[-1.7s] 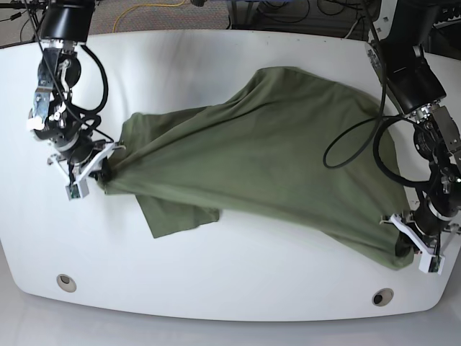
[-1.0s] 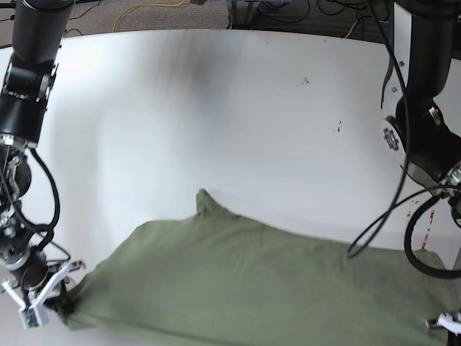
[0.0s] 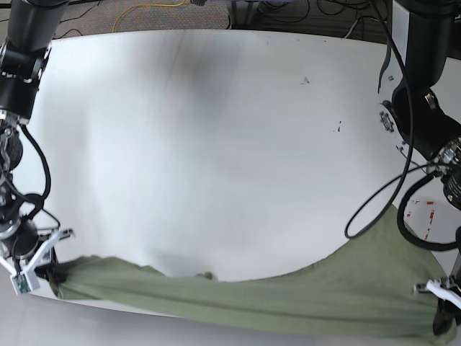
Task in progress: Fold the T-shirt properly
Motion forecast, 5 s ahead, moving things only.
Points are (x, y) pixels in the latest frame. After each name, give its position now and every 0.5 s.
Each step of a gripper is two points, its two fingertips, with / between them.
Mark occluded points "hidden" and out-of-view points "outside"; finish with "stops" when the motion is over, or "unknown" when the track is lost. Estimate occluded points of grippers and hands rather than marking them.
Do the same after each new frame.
olive green T-shirt: (295, 298) (269, 226) (249, 164) (253, 150) (256, 144) (261, 138) (261, 137) (261, 137) (261, 137) (260, 137) (254, 146)
robot's left gripper: (442, 332)/(440, 332) (425, 223)/(424, 222) (425, 146)/(423, 145) (429, 126)/(427, 126) (430, 112)/(428, 111) (434, 108)/(414, 98) (443, 124)/(421, 114) (444, 119)/(423, 111) (416, 98)/(401, 91) (418, 76)/(405, 70) (396, 109)/(383, 101)
robot's right gripper: (58, 278)/(56, 278) (90, 167)/(87, 168) (110, 111)/(108, 112) (118, 92)/(116, 92) (118, 89)/(117, 89) (136, 95)/(106, 98) (142, 103)/(111, 108) (149, 124)/(119, 128) (154, 114)/(145, 115) (150, 98)/(143, 99) (140, 111)/(133, 112)

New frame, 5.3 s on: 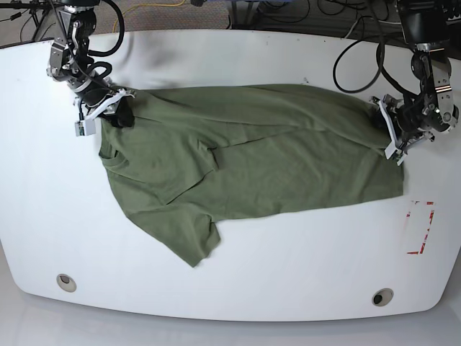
olive green T-shirt: (243, 159) (236, 165) (246, 153) (246, 153) (246, 153) (246, 153) (246, 153) (249, 153) (253, 150) stops
robot's left gripper: (384, 130)/(372, 122) (392, 125)/(379, 117) (416, 106)/(403, 98) (422, 131)/(408, 122) (450, 133)/(435, 127) (416, 137)/(401, 130) (400, 117)/(386, 109) (408, 119)/(394, 112) (419, 129)/(405, 121) (422, 110)/(408, 102) (422, 95)/(407, 89)
robot's right gripper: (128, 123)/(121, 123) (125, 122)/(118, 122) (131, 119)/(124, 119) (133, 118)/(126, 118) (135, 125)/(128, 126) (136, 128)/(128, 129) (133, 142)/(121, 144) (139, 119)/(114, 123) (133, 98)/(108, 100) (132, 95)/(108, 95) (133, 95)/(109, 95)

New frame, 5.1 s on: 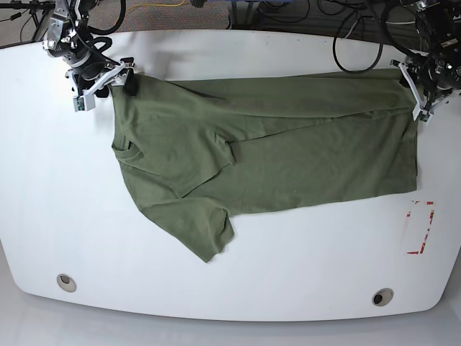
olive green T-shirt: (254, 149) (254, 149) (255, 146) (255, 141) (254, 135) (246, 131) (232, 124) stops
robot's left gripper: (421, 93)/(405, 87) (417, 95)/(399, 88) (412, 94)/(406, 91) (424, 92)/(418, 89) (436, 97)/(423, 89) (439, 103)/(423, 90) (439, 101)/(423, 88) (440, 105)/(424, 92) (441, 138)/(423, 126) (441, 173)/(421, 167) (423, 204)/(404, 199)
robot's right gripper: (133, 95)/(109, 95) (134, 95)/(111, 95) (125, 93)/(117, 94) (120, 84)/(114, 84) (118, 81)/(112, 81) (108, 74)/(103, 75) (95, 68)/(89, 68) (106, 69)/(76, 71) (104, 101)/(69, 105) (93, 150)/(60, 149) (99, 185)/(71, 178)

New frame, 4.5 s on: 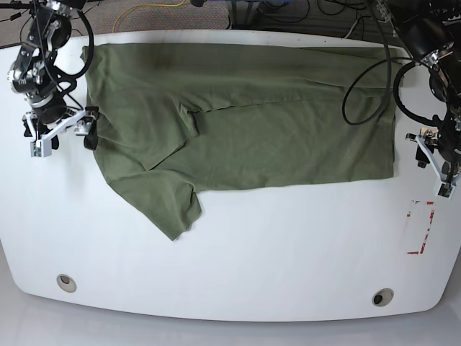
olive green T-shirt: (230, 123) (230, 123) (230, 123) (230, 123) (230, 123) (230, 123) (231, 123) (231, 125) (234, 130) (239, 132) (237, 117)
robot's left gripper: (441, 173)/(421, 167) (423, 204)/(404, 199) (420, 202)/(401, 196) (415, 189)/(397, 185) (408, 181)/(391, 178) (395, 178)/(378, 174) (388, 178)/(374, 174) (381, 176)/(380, 176) (386, 192)/(386, 192) (396, 188)/(396, 187) (399, 165)/(399, 165)
robot's right gripper: (93, 150)/(60, 149) (99, 185)/(71, 178) (119, 186)/(92, 178) (128, 186)/(105, 181) (122, 180)/(121, 180) (123, 180)/(121, 180) (123, 181)/(122, 180) (122, 187)/(121, 187) (115, 198)/(114, 198) (117, 189)/(115, 189) (102, 166)/(101, 166)

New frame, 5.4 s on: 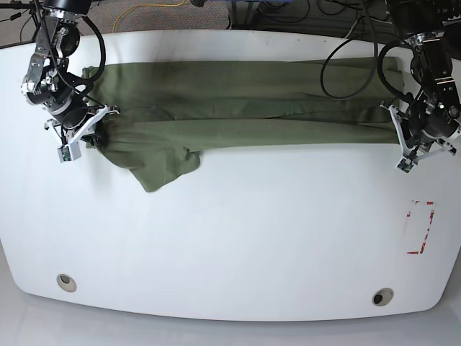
olive green T-shirt: (235, 110) (235, 104) (236, 99) (236, 96) (236, 96) (236, 96) (236, 96) (237, 95) (239, 93) stops
robot's left gripper: (405, 140)/(404, 139) (410, 111)/(409, 110) (419, 109)/(404, 99) (425, 132)/(407, 121) (428, 143)/(410, 132) (428, 144)/(410, 133) (428, 144)/(410, 133) (426, 144)/(408, 133) (426, 144)/(408, 133) (425, 138)/(407, 126) (421, 123)/(403, 112)
robot's right gripper: (102, 145)/(101, 145) (104, 131)/(103, 131) (118, 120)/(95, 122) (134, 161)/(99, 165) (164, 171)/(133, 175) (181, 163)/(150, 168) (167, 160)/(167, 160) (178, 169)/(177, 169) (195, 117)/(195, 118) (191, 87)/(190, 88) (191, 73)/(171, 87)

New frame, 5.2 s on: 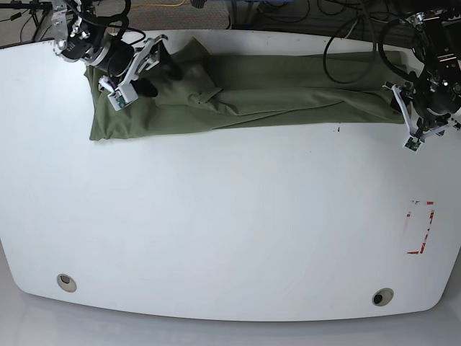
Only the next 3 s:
olive green T-shirt: (238, 92) (236, 89) (233, 93) (225, 110) (221, 116) stops
robot's left gripper: (415, 125)/(397, 115) (411, 110)/(393, 101) (395, 99)/(382, 91) (380, 129)/(368, 121) (380, 137)/(367, 129) (399, 153)/(385, 145) (423, 150)/(408, 144)
robot's right gripper: (177, 84)/(156, 97) (141, 94)/(135, 97) (131, 105)/(128, 106) (109, 119)/(106, 120) (102, 120)/(99, 121) (106, 132)/(102, 133) (115, 137)/(111, 138)

